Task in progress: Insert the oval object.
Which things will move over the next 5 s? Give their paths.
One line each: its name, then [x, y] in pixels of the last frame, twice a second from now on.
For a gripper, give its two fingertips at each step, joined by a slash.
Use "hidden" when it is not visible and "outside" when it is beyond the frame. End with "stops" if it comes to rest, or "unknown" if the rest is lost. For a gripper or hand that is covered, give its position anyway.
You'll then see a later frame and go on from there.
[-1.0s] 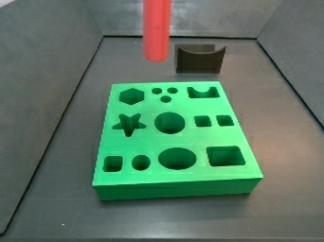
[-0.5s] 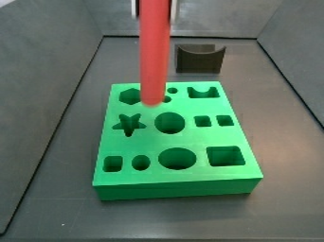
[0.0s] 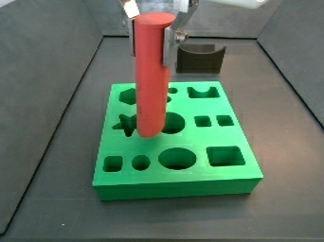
red oval peg: [153, 75] [168, 99] [186, 105] [188, 113] [189, 119] [187, 117] [185, 115] [187, 114] [179, 113] [181, 115] [180, 123]
gripper: [166, 61]/[140, 53] [181, 88]/[158, 75] [198, 99]/[180, 82] [190, 105]/[181, 85] [194, 117]/[187, 94] [183, 107]/[178, 86] [188, 111]/[181, 91] [189, 110]/[182, 90] [180, 108]/[175, 89] [183, 110]/[178, 90] [179, 120]/[175, 100]

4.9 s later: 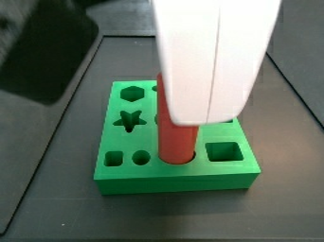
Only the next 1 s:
red oval peg: [180, 122] [181, 128] [182, 133]
gripper: [179, 117]/[175, 97] [181, 126]/[177, 106] [183, 133]/[180, 113]

